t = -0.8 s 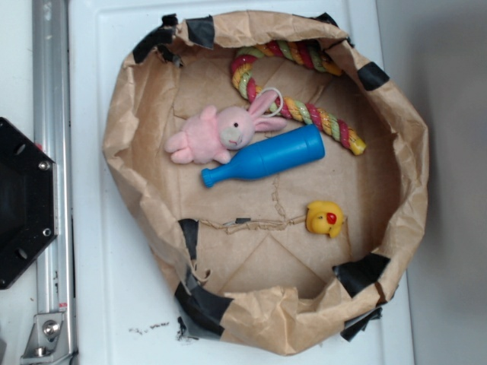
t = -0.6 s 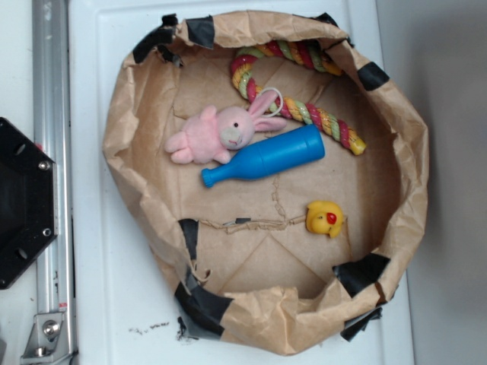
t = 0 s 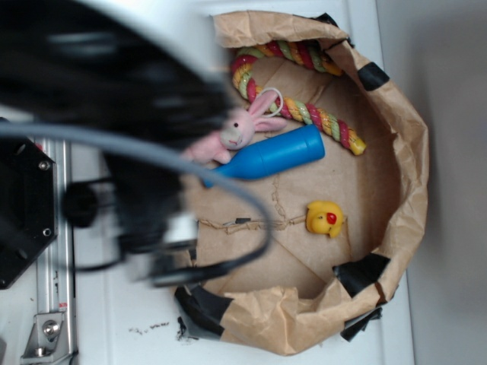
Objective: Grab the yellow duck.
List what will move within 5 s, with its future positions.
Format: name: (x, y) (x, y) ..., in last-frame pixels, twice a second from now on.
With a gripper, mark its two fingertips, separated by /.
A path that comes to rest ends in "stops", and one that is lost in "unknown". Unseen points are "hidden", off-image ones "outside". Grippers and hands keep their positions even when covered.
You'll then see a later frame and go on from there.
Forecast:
yellow rubber duck: (325, 218) (325, 218) (325, 218) hidden hidden hidden hidden hidden hidden hidden (291, 215)
blue plastic bottle: (266, 157) (266, 157) hidden hidden hidden hidden (247, 164) stops
black robot gripper: (186, 125)/(177, 228) (297, 122)/(286, 206) (329, 147)/(318, 223) (333, 167)/(323, 236) (334, 180)/(320, 244) (334, 195)/(316, 253) (336, 203)/(313, 255) (337, 202)/(312, 245) (329, 206)/(309, 237) (316, 200)/(291, 232) (302, 193)/(274, 227)

